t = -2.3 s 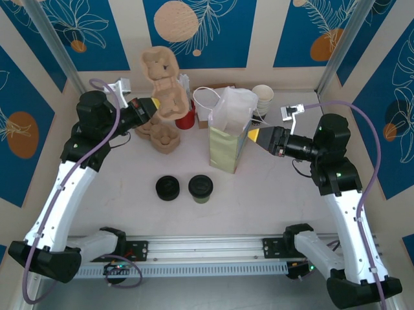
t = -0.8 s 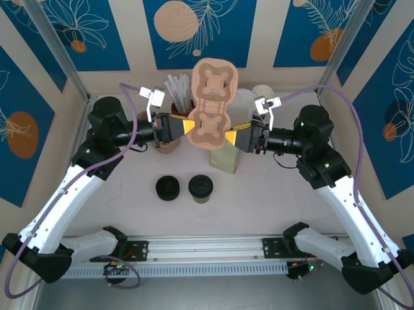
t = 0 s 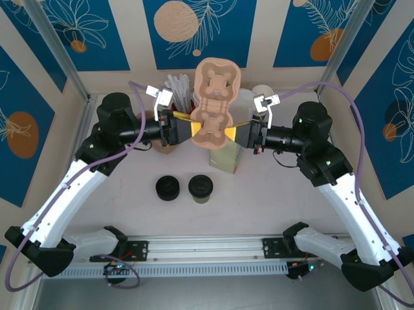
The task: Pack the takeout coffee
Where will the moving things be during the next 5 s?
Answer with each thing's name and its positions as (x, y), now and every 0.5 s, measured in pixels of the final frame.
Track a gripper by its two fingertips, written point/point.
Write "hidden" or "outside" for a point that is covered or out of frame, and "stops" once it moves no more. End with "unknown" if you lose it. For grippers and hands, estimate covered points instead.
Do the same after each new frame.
brown pulp cup carrier: (215, 103) (220, 113) (211, 125) (202, 136) (200, 140) (199, 142) (200, 143) (200, 144) (201, 144) (201, 143) (204, 141)
robot's left gripper: (196, 121)/(200, 126) (181, 105)/(190, 120) (195, 118)/(202, 138) (199, 127)/(204, 147) (200, 132)/(204, 148) (198, 132)/(202, 149) (200, 134)/(203, 150) (201, 139)/(204, 150) (201, 139)/(203, 149) (200, 137)/(203, 147) (203, 136)/(206, 145)
robot's right gripper: (226, 130)/(226, 130) (232, 138)/(232, 138) (227, 147)/(227, 147) (218, 155)/(218, 155) (215, 159)/(215, 159) (215, 160)/(215, 160) (216, 161)/(216, 161) (216, 160)/(217, 160) (221, 157)/(225, 156) (254, 125)/(263, 129) (254, 114)/(264, 118)

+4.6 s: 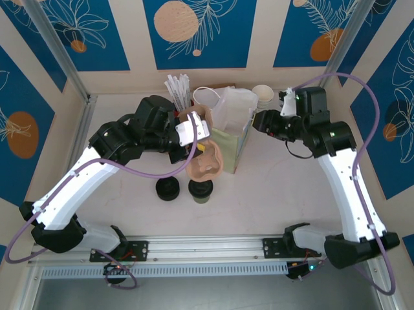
brown pulp cup carrier: (201, 143) (205, 141) (211, 139) (220, 138) (231, 136) (238, 137) (241, 141) (240, 145) (236, 149) stops
green paper bag: (231, 130) (232, 130) (232, 130) (233, 132) (236, 138) (239, 149) (239, 159) (240, 161) stops
robot's left gripper: (200, 137)/(203, 147) (204, 136)/(207, 145) (210, 136)/(213, 145) (219, 133)/(221, 142) (232, 129)/(234, 136) (240, 132)/(242, 139) (243, 138)/(245, 144) (241, 144)/(242, 149) (235, 147)/(237, 152) (235, 151)/(237, 155) (236, 152)/(238, 156)
robot's right gripper: (254, 121)/(263, 125) (253, 115)/(264, 118) (248, 116)/(258, 119) (251, 119)/(251, 119) (260, 122)/(260, 122) (257, 137)/(258, 137) (255, 146)/(255, 146) (255, 147)/(255, 147) (254, 148)/(254, 148) (253, 149)/(254, 149) (253, 141)/(263, 143)

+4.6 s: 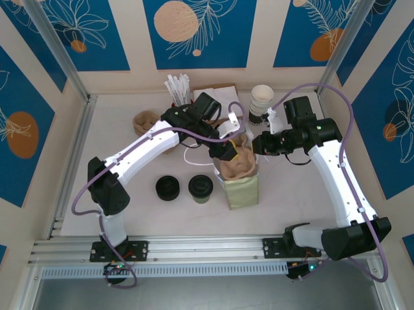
brown pulp cup carrier: (234, 149) (236, 148) (238, 147) (239, 145) (238, 149) (238, 150) (238, 152) (238, 154) (238, 155) (240, 156) (242, 158)
robot's left gripper: (235, 151)/(237, 156) (236, 151)/(238, 156) (239, 149)/(241, 152) (238, 146)/(241, 150) (238, 150)/(240, 155) (240, 152)/(242, 157) (238, 154)/(240, 160) (238, 158)/(239, 164) (238, 160)/(240, 166) stops
robot's right gripper: (252, 149)/(255, 149) (257, 143)/(267, 145) (260, 164)/(269, 169) (259, 171)/(267, 176) (260, 172)/(267, 176) (259, 171)/(266, 174) (259, 167)/(266, 170) (261, 165)/(268, 167) (261, 162)/(268, 164) (269, 159)/(270, 159) (269, 158)/(270, 158)

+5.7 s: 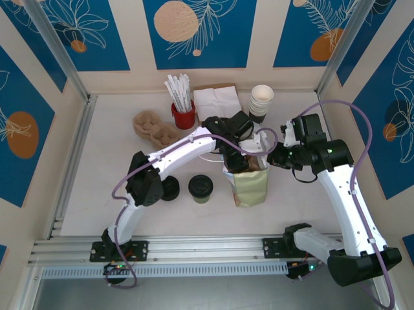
brown pulp cup carrier: (245, 160) (247, 160) (248, 161) (249, 162) (249, 163) (248, 165) (249, 167) (251, 169) (249, 170) stops
robot's left gripper: (243, 164)/(245, 169) (247, 164)/(248, 169) (251, 164)/(252, 169) (250, 165)/(251, 169) (243, 165)/(244, 170) (240, 166)/(241, 171) (248, 167)/(249, 172) (248, 167)/(251, 176) (251, 151)/(256, 166) (246, 126)/(257, 143) (222, 117)/(238, 134)

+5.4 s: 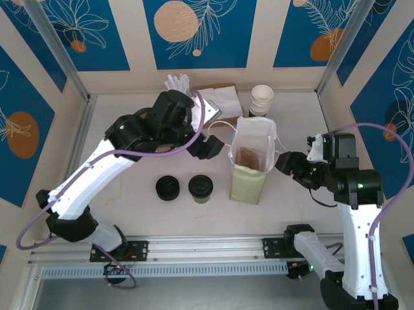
brown pulp cup carrier: (246, 170) (246, 170) (246, 170) (243, 169) (246, 164) (242, 167) (240, 170) (240, 174) (242, 176) (243, 180) (244, 181)
green paper bag: (251, 160) (251, 160) (251, 160) (250, 160) (250, 159) (243, 159) (241, 162) (241, 167) (243, 168) (243, 172) (244, 173)
robot's left gripper: (204, 126)/(221, 143) (167, 127)/(192, 141) (163, 131)/(188, 141) (151, 136)/(177, 145) (154, 137)/(180, 146) (186, 111)/(205, 119) (241, 135)/(253, 141) (240, 156)/(248, 160) (242, 167)/(250, 172) (241, 171)/(248, 175) (237, 172)/(245, 177)
robot's right gripper: (278, 163)/(290, 170) (279, 137)/(292, 144) (270, 130)/(279, 134) (267, 132)/(267, 132) (263, 130)/(264, 131) (260, 130)/(260, 130) (263, 134)/(263, 134) (267, 138)/(267, 138) (268, 138)/(268, 139) (267, 142)/(267, 142) (269, 144)/(269, 144)

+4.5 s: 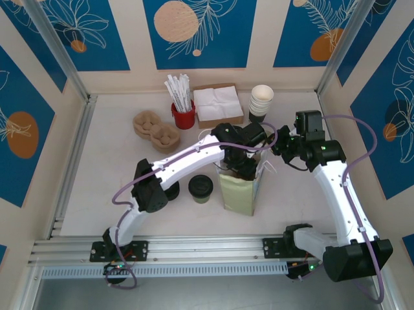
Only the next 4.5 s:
robot's left gripper: (241, 171)/(248, 175) (237, 173)/(245, 177) (235, 176)/(244, 182) (237, 180)/(247, 186) (238, 182)/(248, 188) (240, 183)/(250, 189) (241, 184)/(252, 191) (243, 181)/(255, 188) (242, 168)/(256, 174) (238, 139)/(253, 142)
robot's right gripper: (267, 142)/(267, 142) (269, 144)/(269, 145) (269, 145)/(269, 145) (269, 146)/(269, 147) (270, 147)/(270, 147) (272, 150)/(272, 151) (273, 151)/(273, 151) (273, 151)/(273, 152) (272, 148)/(272, 148) (270, 140)/(271, 140)

